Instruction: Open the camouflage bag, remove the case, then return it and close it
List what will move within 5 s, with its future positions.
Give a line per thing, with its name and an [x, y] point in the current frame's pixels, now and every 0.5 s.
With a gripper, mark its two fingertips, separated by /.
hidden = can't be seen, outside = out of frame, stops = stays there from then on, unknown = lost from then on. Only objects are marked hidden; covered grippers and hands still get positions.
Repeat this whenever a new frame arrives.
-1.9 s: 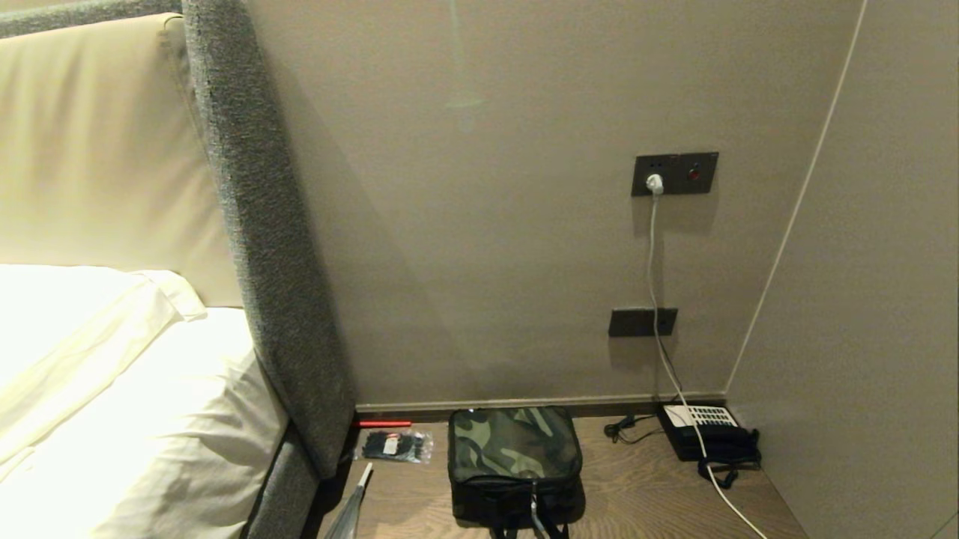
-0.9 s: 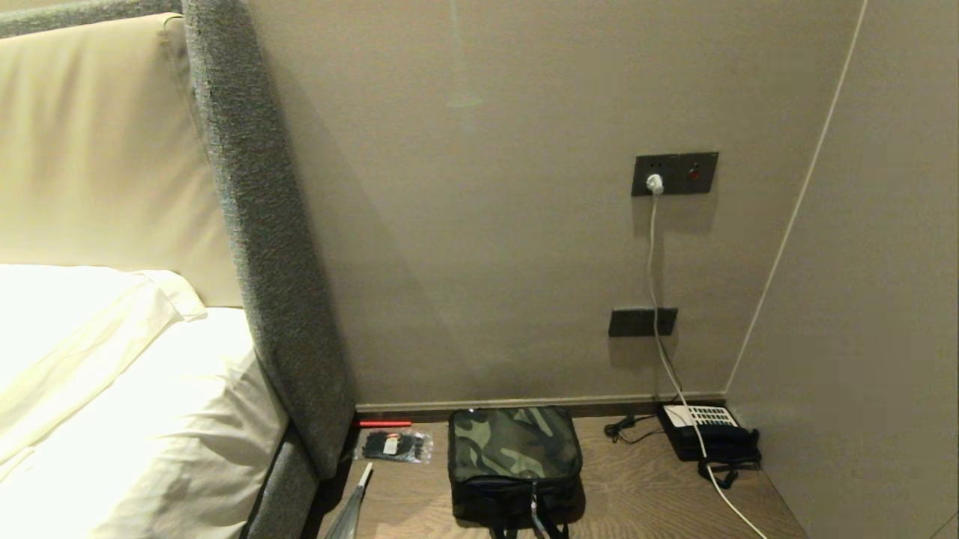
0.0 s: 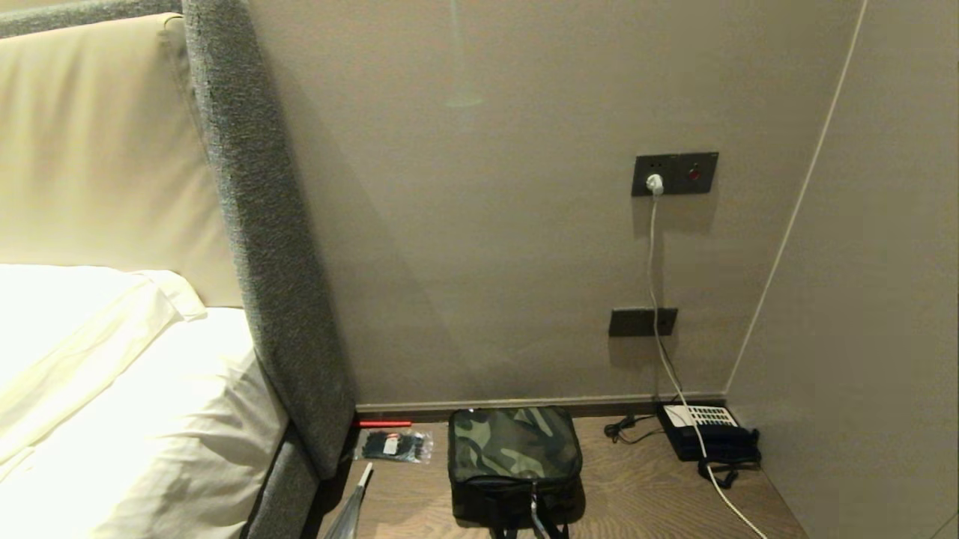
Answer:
camouflage bag: [515, 466] [515, 466] [515, 466] [515, 457] [515, 440] [515, 418] [515, 396] [515, 374] [516, 353] [517, 332] [520, 311]

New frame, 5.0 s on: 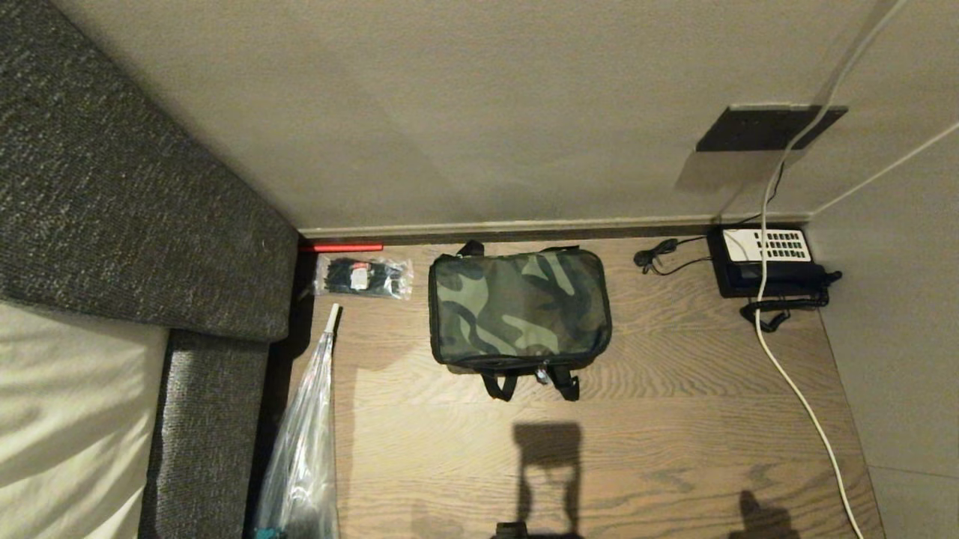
camouflage bag: [520, 311] [521, 292] [524, 281] stops
robot's right gripper: outside outside outside outside outside [818, 360]/[819, 360] [654, 363]/[655, 363] [589, 386]/[596, 384] [549, 372]/[585, 359] [524, 362]/[569, 349] [517, 362]/[566, 346]

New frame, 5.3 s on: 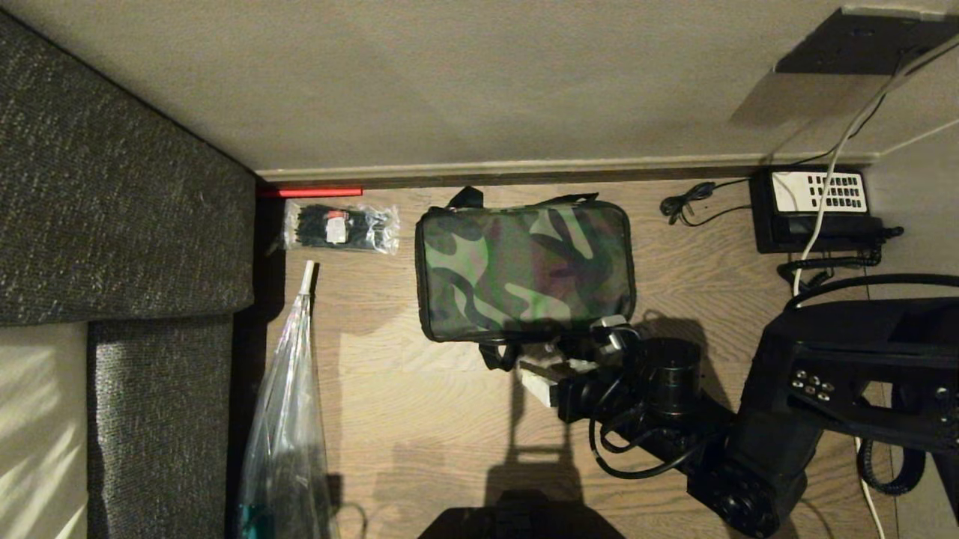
robot's right gripper: [518, 367]/[568, 351] [515, 359]/[565, 343] [516, 355]/[567, 340] [518, 353]/[568, 338] [518, 351]/[568, 336] [519, 343]/[569, 329] [527, 338]/[559, 329] [543, 333]/[544, 332] [551, 339]/[552, 339] [567, 341]/[569, 341] [583, 334]/[584, 333]

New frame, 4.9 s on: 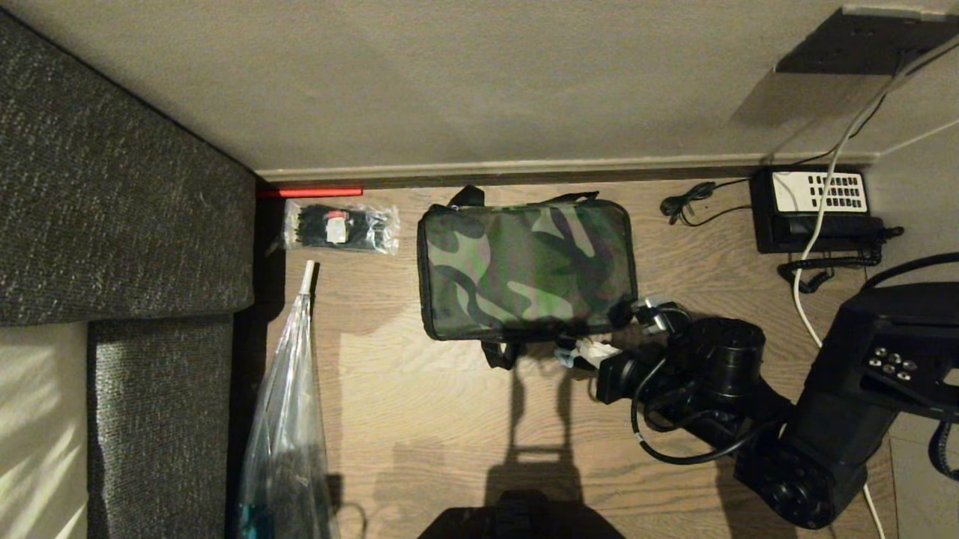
robot's right gripper: [581, 334]/[583, 333] [595, 336]/[597, 335] [616, 339]/[618, 338] [635, 332]/[636, 331] [651, 325]/[653, 324] [658, 320]/[660, 319] [662, 314]/[664, 313] [661, 299]/[663, 299] [655, 286]/[657, 286] [652, 269]/[654, 269] [649, 259]/[650, 259]

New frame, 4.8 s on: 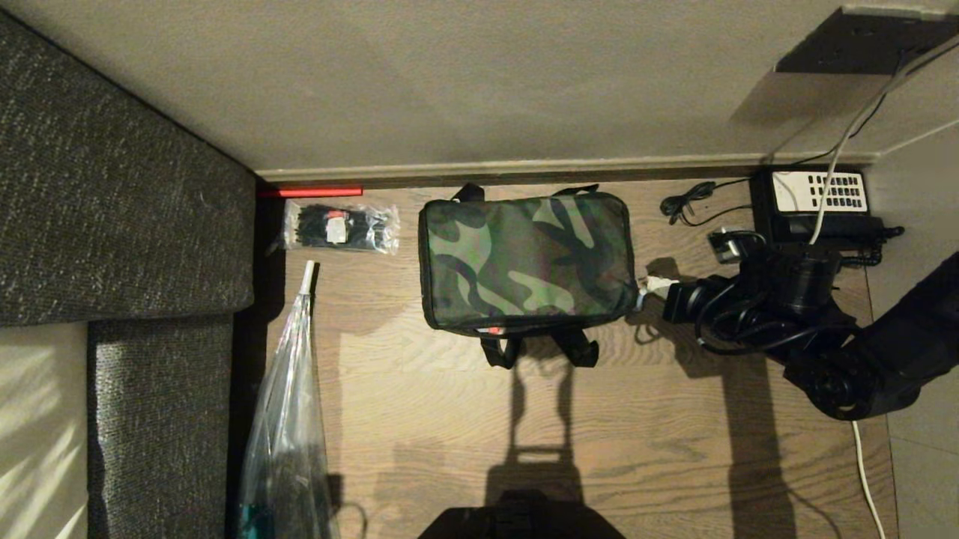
robot's right gripper: [650, 265]/[652, 265] [648, 260]/[649, 260] [648, 247]/[649, 247] [652, 237]/[654, 237] [651, 228]/[652, 228] [649, 210]/[651, 210] [647, 202]/[648, 202] [646, 190]/[647, 190] [644, 184]/[645, 185] [636, 184]/[654, 187] [640, 205]/[672, 218]

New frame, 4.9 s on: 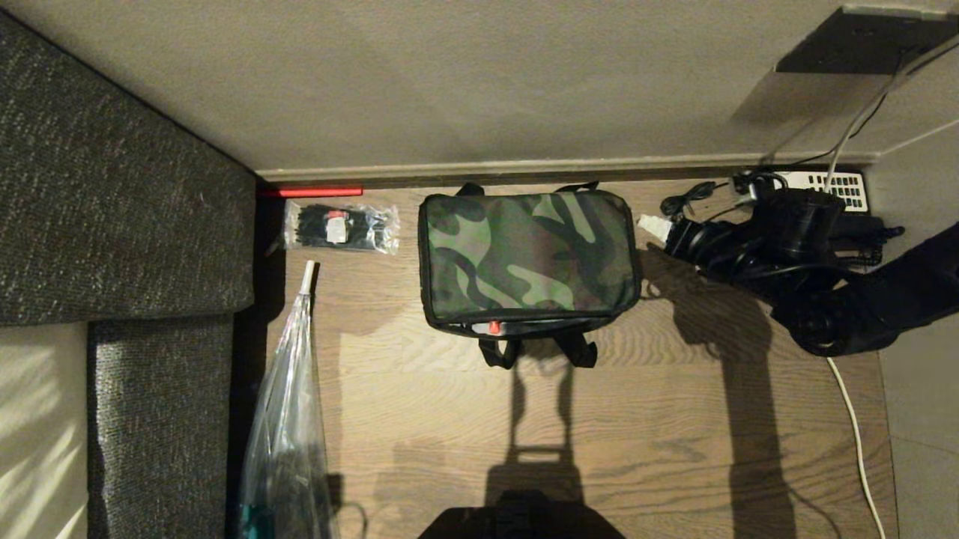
robot's right gripper: [640, 202]/[672, 212] [613, 221]/[647, 248] [598, 235]/[635, 263] [598, 240]/[618, 256] [609, 240]/[610, 241] [615, 190]/[616, 191] [622, 153]/[623, 155] [626, 145]/[627, 147] [626, 146]/[627, 148] [626, 145]/[627, 147] [624, 132]/[632, 150]

